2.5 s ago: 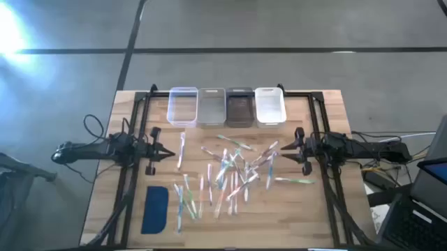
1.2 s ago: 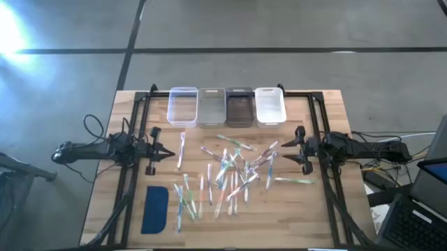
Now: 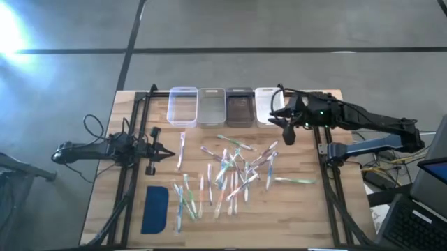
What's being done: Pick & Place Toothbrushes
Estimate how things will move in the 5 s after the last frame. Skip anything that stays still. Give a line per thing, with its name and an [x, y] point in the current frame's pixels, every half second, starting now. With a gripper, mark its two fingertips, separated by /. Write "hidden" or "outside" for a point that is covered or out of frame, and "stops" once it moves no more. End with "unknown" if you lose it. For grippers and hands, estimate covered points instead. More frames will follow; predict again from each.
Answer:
robot's right gripper: [268, 118]/[269, 114] [247, 110]/[247, 108] [254, 129]/[255, 127] [272, 144]/[272, 144] [279, 150]/[279, 150] [291, 161]/[291, 161] [296, 173]/[296, 173] [293, 172]/[293, 172] [292, 173]/[293, 169] [294, 177]/[295, 170] [294, 184]/[295, 175]

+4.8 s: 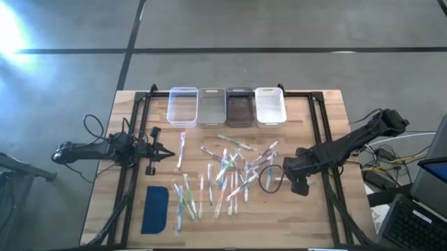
green wrapped toothbrush: [295, 181] [295, 181] [295, 181] [295, 180] [294, 180] [293, 181] [286, 174] [275, 151] [272, 133] [270, 114] [272, 101]
robot's right gripper: [293, 182]/[294, 173] [292, 185]/[293, 178] [293, 184]/[294, 179] [293, 183]/[294, 180] [292, 182]/[293, 181] [291, 184]/[291, 183] [278, 176]/[279, 175] [269, 153]/[270, 153] [268, 136]/[268, 135] [265, 116]/[266, 116] [269, 100]/[270, 100]

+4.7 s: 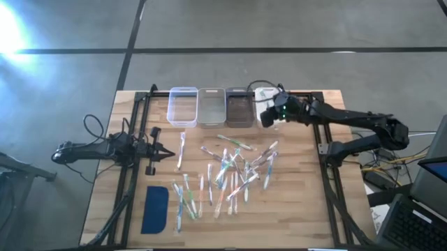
green wrapped toothbrush: [269, 107] [274, 98] [270, 94] [271, 97] [271, 100] [269, 101] [268, 104] [267, 107] [266, 110] stops
robot's right gripper: [267, 108]/[267, 108] [271, 99]/[272, 98] [267, 94]/[267, 94] [267, 99]/[267, 99] [269, 103]/[270, 103] [267, 107]/[268, 107] [267, 112]/[267, 111] [266, 113]/[267, 113] [265, 113]/[267, 111] [264, 111]/[269, 108] [265, 102]/[270, 100]

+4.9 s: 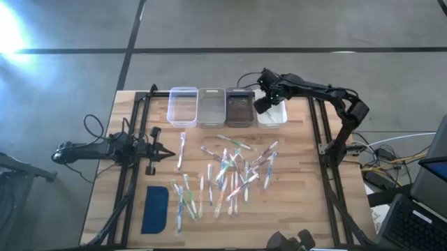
robot's right gripper: [265, 104]/[269, 101] [266, 99]/[269, 97] [265, 104]/[266, 103] [262, 115]/[263, 114] [259, 130]/[260, 130] [268, 143]/[268, 143] [273, 152]/[273, 152] [278, 165]/[282, 165] [270, 172]/[277, 173] [267, 170]/[274, 171] [265, 169]/[272, 169]

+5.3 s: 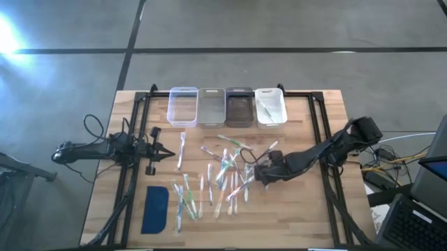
blue wrapped toothbrush: [269, 171] [269, 171] [271, 174] [271, 171] [270, 159] [269, 148] [267, 135] [263, 118] [258, 105] [250, 101] [242, 98]
robot's right gripper: [263, 174]/[270, 173] [268, 174]/[272, 174] [270, 175]/[270, 175] [271, 176]/[271, 176] [270, 168]/[270, 168] [267, 151]/[268, 151] [263, 130]/[264, 130] [263, 108]/[264, 108] [254, 111]/[255, 111] [242, 104]/[242, 104] [240, 99]/[240, 99]

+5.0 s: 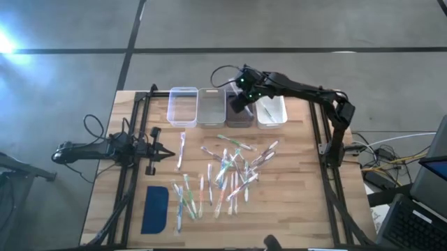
blue wrapped toothbrush: [242, 98] [241, 100] [239, 103] [239, 107] [238, 109] stops
robot's right gripper: [240, 99]/[240, 99] [240, 102]/[241, 101] [238, 106]/[238, 106] [238, 110]/[239, 110] [238, 116]/[238, 115] [237, 117]/[239, 115] [235, 113]/[239, 110] [235, 105]/[239, 102] [239, 99]/[241, 98] [256, 114]/[256, 114] [284, 127]/[284, 127]

